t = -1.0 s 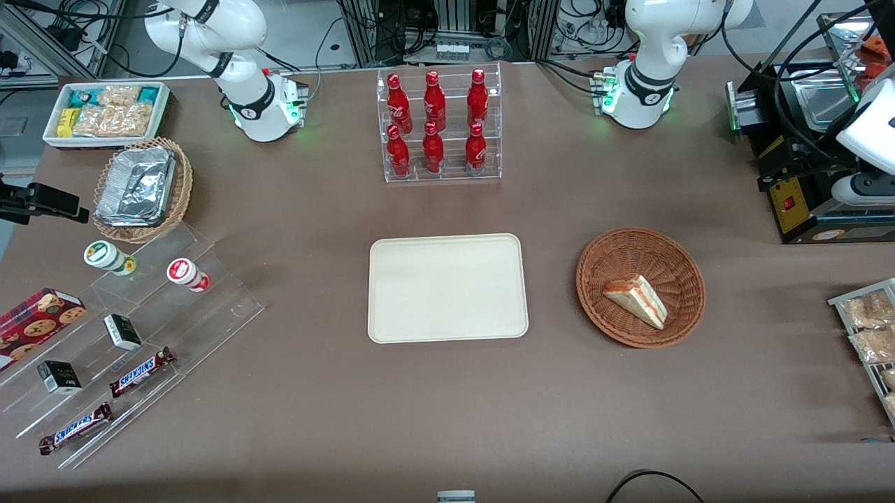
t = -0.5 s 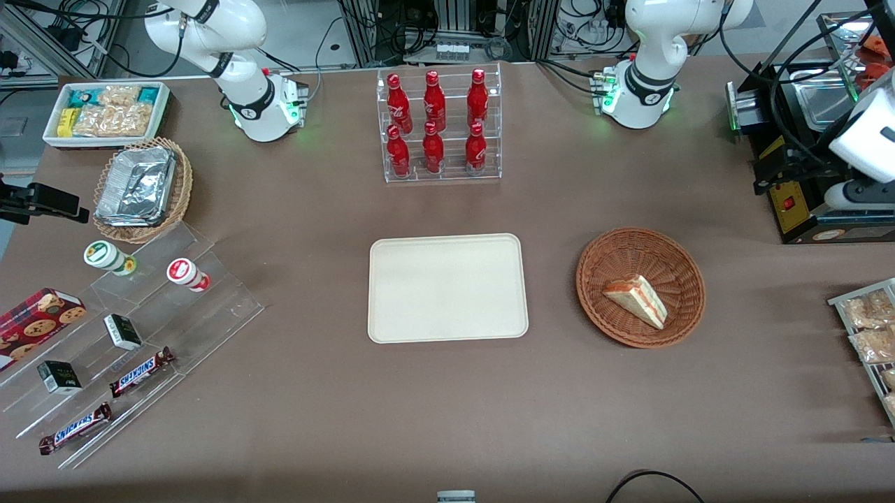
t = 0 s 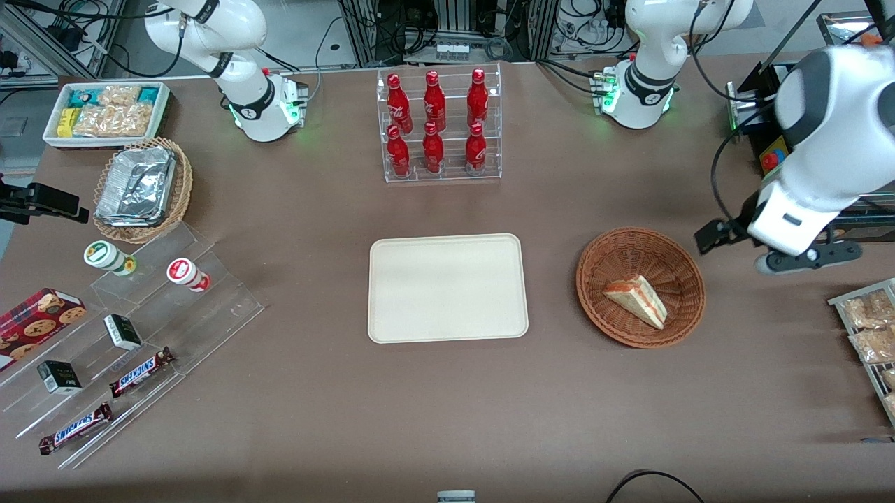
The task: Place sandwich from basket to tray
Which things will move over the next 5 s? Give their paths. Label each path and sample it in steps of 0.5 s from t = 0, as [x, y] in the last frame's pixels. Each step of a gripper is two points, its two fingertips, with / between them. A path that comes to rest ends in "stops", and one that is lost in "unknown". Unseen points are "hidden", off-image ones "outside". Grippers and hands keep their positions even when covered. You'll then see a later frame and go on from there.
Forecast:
triangular sandwich: [638, 300] [638, 300] [638, 300] [638, 300] [638, 300] [638, 300] [639, 300] [619, 290] [553, 277] [498, 277] [465, 284]
gripper: [702, 250]/[751, 241] [660, 277]/[693, 256] [640, 290]/[668, 266] [633, 293]/[660, 269] [627, 299]/[654, 276] [629, 298]/[645, 284] [635, 297]/[642, 291] [631, 279]/[636, 276] [545, 253]/[552, 251] [479, 255]/[485, 253] [451, 262]/[458, 262]

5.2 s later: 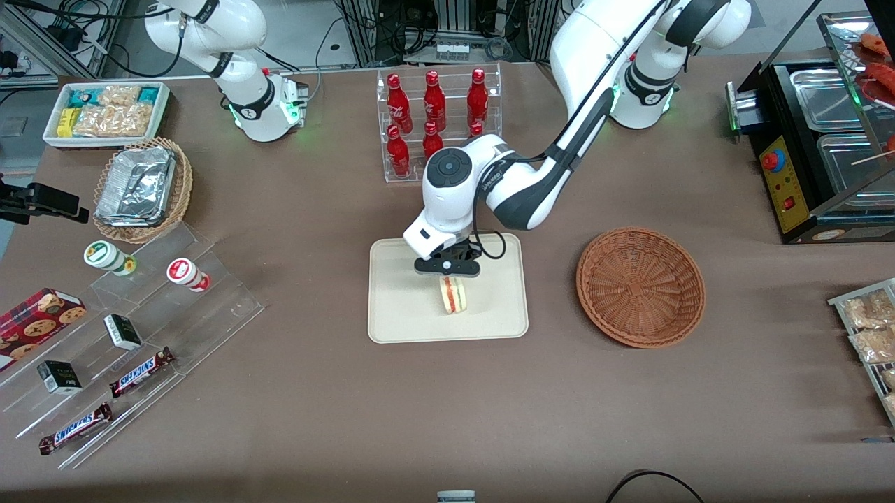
gripper: [447, 266]/[454, 266] [448, 269]/[454, 270] [447, 268]/[453, 269] [443, 265]/[451, 266] [426, 267]/[458, 271] [428, 263]/[471, 265] [495, 264]/[543, 256] [588, 258]/[639, 243] [681, 228]/[738, 217] [748, 214]/[810, 208] [763, 213]/[825, 208]

